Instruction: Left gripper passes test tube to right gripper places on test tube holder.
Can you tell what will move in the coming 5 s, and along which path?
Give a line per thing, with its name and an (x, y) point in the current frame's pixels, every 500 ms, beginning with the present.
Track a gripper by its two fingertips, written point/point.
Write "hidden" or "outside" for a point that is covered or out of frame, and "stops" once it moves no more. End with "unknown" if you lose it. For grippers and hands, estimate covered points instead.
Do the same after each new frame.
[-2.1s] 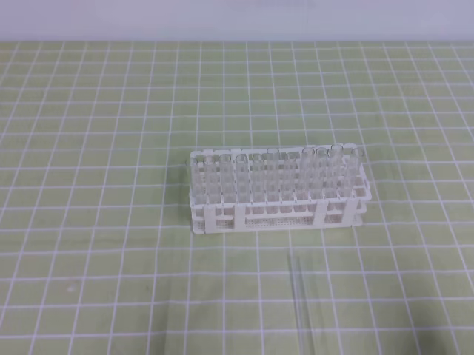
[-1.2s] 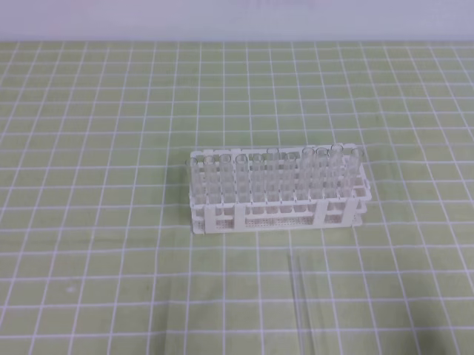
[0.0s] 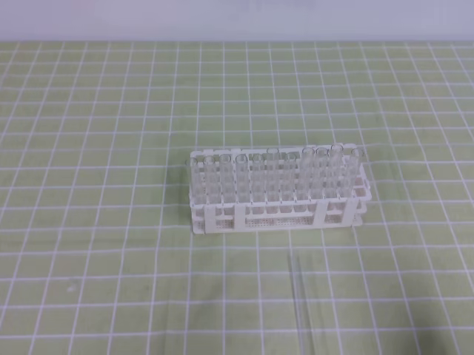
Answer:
clear glass test tube: (301, 305) (301, 305) (301, 305) (301, 305) (301, 305) (301, 305) (301, 305) (301, 305) (301, 302) (300, 288) (299, 266)
left gripper: outside outside outside (169, 348)/(144, 354) (216, 348)/(189, 350) (293, 348)/(264, 342) (320, 351)/(282, 343) (332, 344)/(292, 336) (319, 351)/(285, 346) (304, 335)/(288, 327) (285, 321)/(270, 308)

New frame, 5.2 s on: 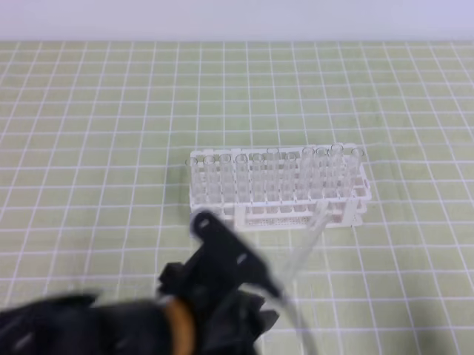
clear glass test tube: (298, 257) (273, 303) (279, 308) (279, 303) (292, 307) (355, 339) (408, 352) (425, 352) (442, 351) hidden hidden
left gripper: (277, 316)/(263, 300) (252, 339)/(241, 319) (260, 341)/(250, 318) (262, 340)/(251, 318) (275, 344)/(264, 321) outside (374, 354)/(363, 354) (374, 354)/(363, 354) (405, 354)/(394, 354) (424, 354)/(412, 354) (421, 354)/(410, 354)

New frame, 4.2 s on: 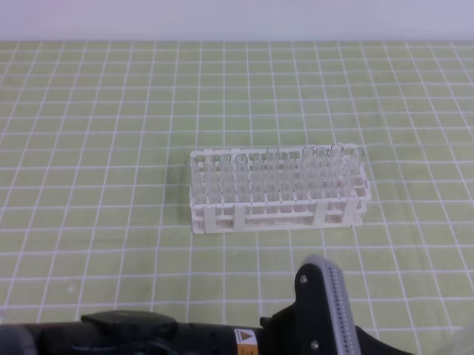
clear glass test tube: (453, 349) hidden hidden hidden hidden hidden (466, 353) stops
left gripper: (426, 354)/(414, 354) (423, 354)/(411, 354) (420, 354)/(409, 354) (418, 354)/(407, 354) (418, 354)/(407, 354) (426, 354)/(415, 354) (417, 343)/(406, 335) (280, 296)/(269, 277) (113, 311)/(105, 292) (90, 326)/(81, 308) (90, 326)/(80, 307)
right gripper: outside outside outside (458, 349)/(468, 339) (464, 338)/(473, 325) (464, 338)/(473, 325) outside outside outside outside outside

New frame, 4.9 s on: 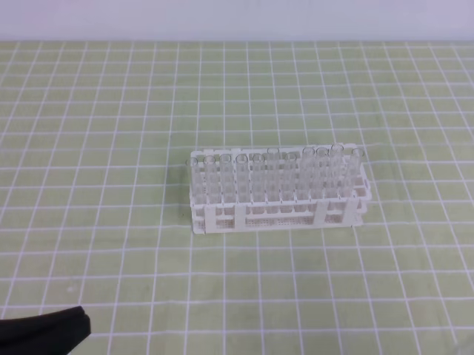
clear glass test tube: (467, 350) hidden hidden hidden hidden (369, 142) (368, 151) (368, 157) (368, 162) (367, 169) (367, 177)
right gripper: outside outside outside outside (404, 89)/(422, 84) (365, 85)/(382, 79) (365, 90)/(381, 85) (365, 94)/(382, 89) (366, 99)/(382, 94) (366, 102)/(383, 98) (365, 105)/(385, 99)

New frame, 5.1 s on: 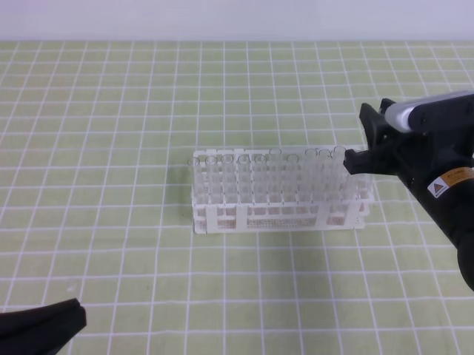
right gripper: (364, 105)/(385, 100) (380, 91)/(404, 84) (395, 76)/(422, 69) outside outside outside outside outside outside outside outside

